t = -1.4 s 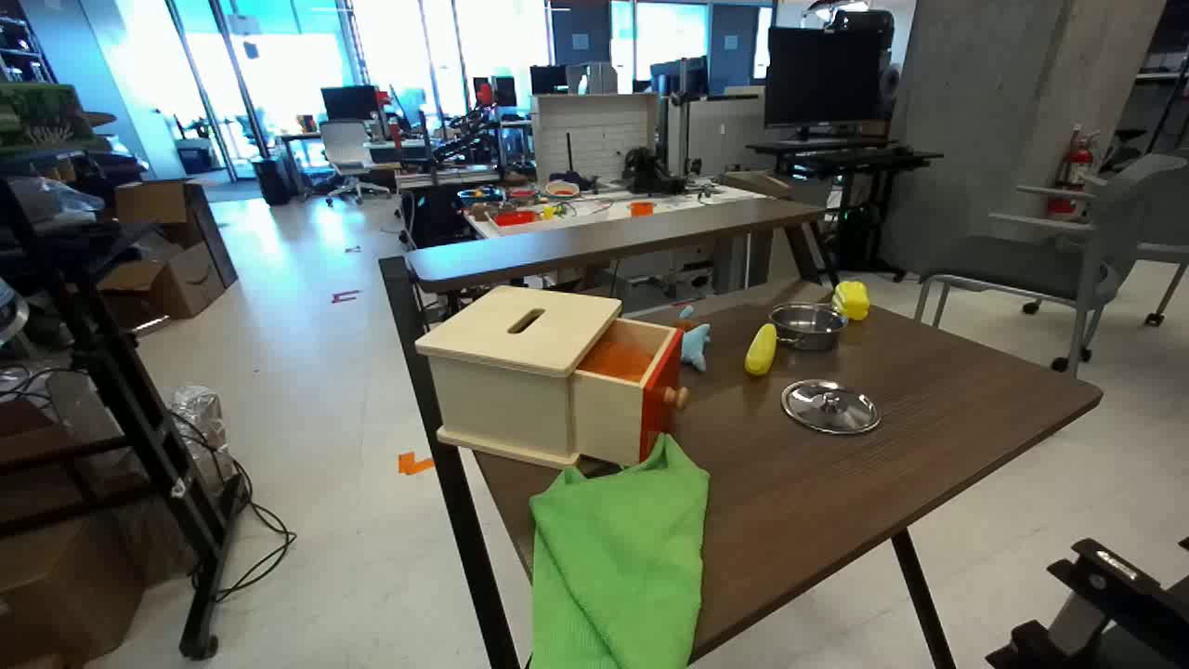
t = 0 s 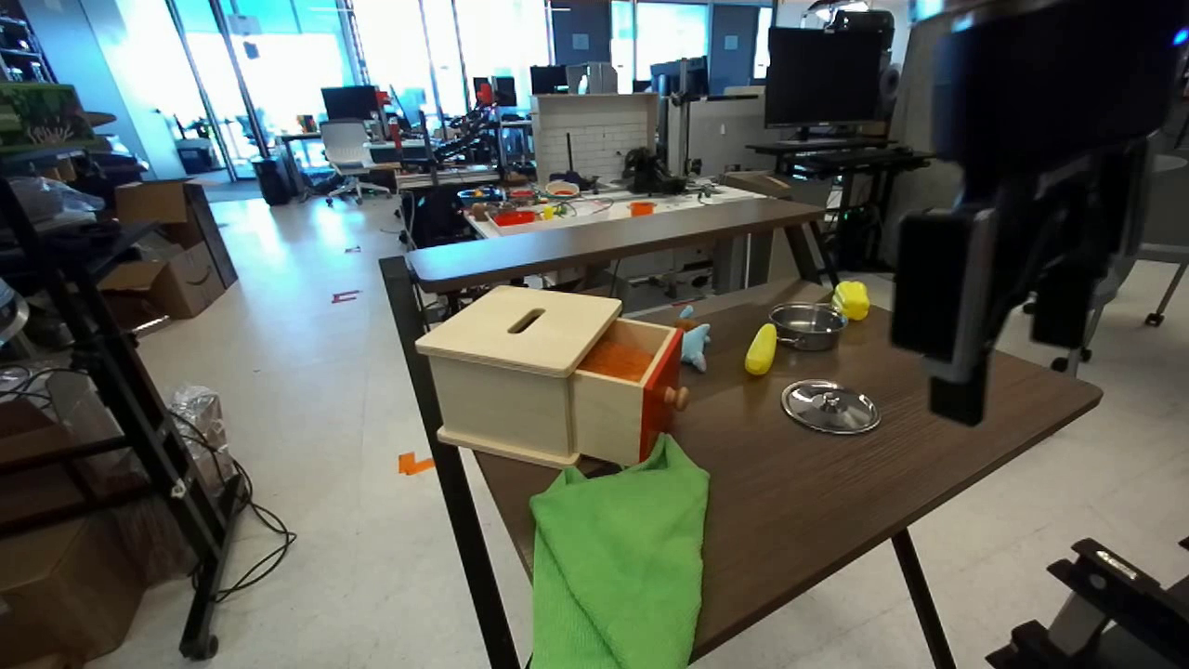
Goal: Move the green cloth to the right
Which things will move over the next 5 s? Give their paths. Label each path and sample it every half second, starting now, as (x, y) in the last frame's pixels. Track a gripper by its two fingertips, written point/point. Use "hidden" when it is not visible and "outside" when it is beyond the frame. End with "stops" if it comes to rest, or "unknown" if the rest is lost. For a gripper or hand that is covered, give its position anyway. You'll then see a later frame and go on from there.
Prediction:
green cloth: (619, 563) (619, 563) (619, 563) (617, 564) (613, 565) (606, 565) (610, 559) (613, 542) (698, 496) (826, 479) (863, 489)
gripper: (1059, 337)/(968, 405) (790, 423)/(687, 468) (645, 450)/(545, 484) (572, 503)/(461, 537) (555, 498)/(495, 516) (543, 498)/(536, 500) (552, 488)/(545, 491) (605, 405)/(597, 408) (750, 314)/(743, 317) (888, 319)/(880, 321) (954, 401)/(947, 403)

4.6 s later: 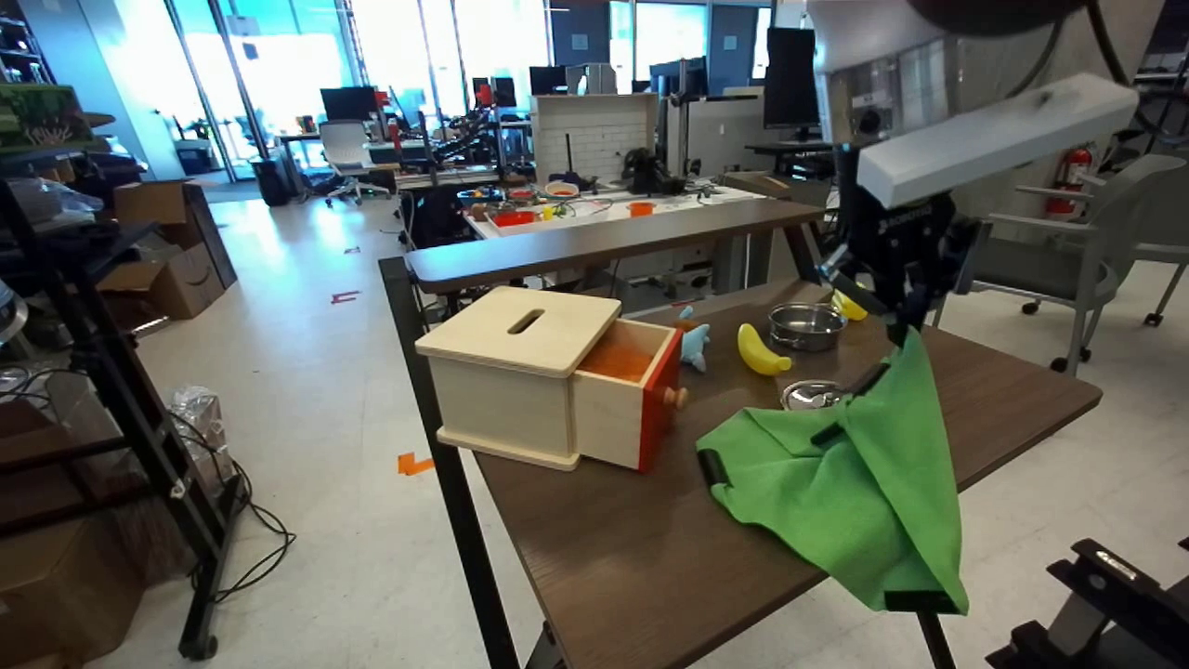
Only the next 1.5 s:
gripper: (908, 336)/(901, 338) (958, 410)/(951, 412) (962, 400)/(931, 415) (925, 313)/(842, 344)

